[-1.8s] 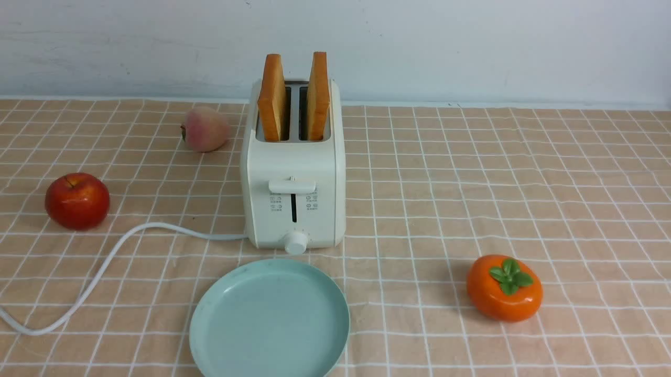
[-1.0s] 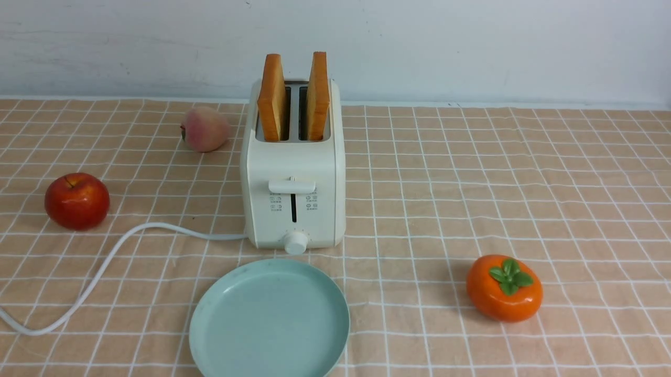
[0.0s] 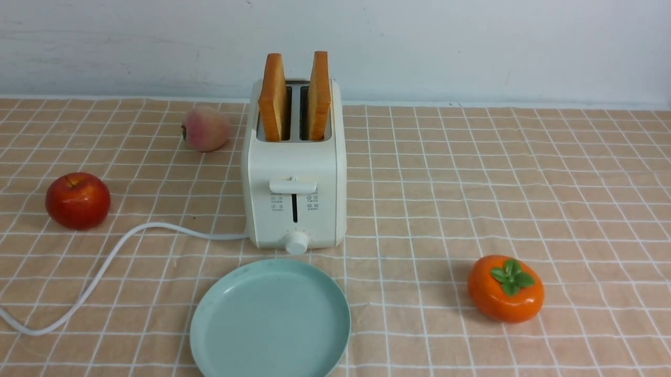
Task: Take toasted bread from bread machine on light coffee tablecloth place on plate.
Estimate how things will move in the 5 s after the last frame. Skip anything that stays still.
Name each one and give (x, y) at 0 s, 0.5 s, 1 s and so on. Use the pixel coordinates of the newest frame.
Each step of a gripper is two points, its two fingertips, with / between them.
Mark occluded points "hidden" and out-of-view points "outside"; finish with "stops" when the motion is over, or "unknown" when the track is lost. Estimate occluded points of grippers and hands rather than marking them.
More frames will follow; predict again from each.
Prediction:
toasted bread slice: (273, 103) (273, 103) (273, 103) (273, 103) (273, 103) (249, 176) (270, 271) (287, 318) (273, 319) (274, 323) (276, 325)
robot's left gripper: outside outside (161, 148)/(161, 148) (254, 78)/(272, 77) (262, 110)/(287, 108) (213, 36)/(224, 36) (253, 288)/(262, 289) (261, 307)/(269, 308) (219, 302)/(257, 315) (113, 188)/(113, 188) outside
robot's right gripper: outside outside (662, 279)/(662, 279) (644, 299)/(645, 299) (640, 297)/(642, 297) (638, 284)/(641, 285) (626, 271)/(629, 272) (625, 272)/(630, 272) (626, 250)/(632, 251) (501, 109)/(507, 108) (325, 88)/(364, 88)

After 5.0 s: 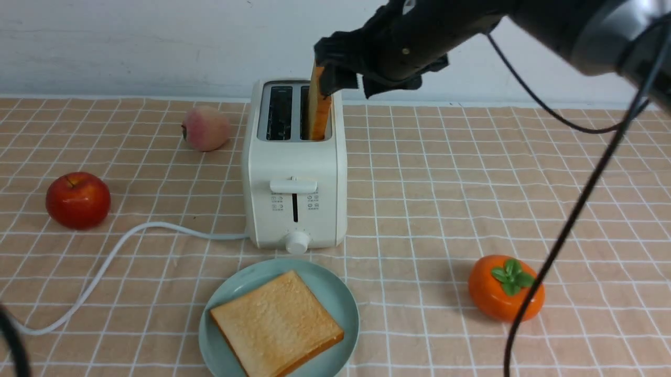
toasted bread slice: (320, 101) (322, 87) (303, 174) (285, 261) (288, 305) (294, 318) stops
robot's right gripper: (325, 88)/(364, 88) (332, 78)/(339, 78) outside (330, 243)/(336, 243) (301, 294)/(320, 298) (461, 181)/(480, 178) outside outside outside stops

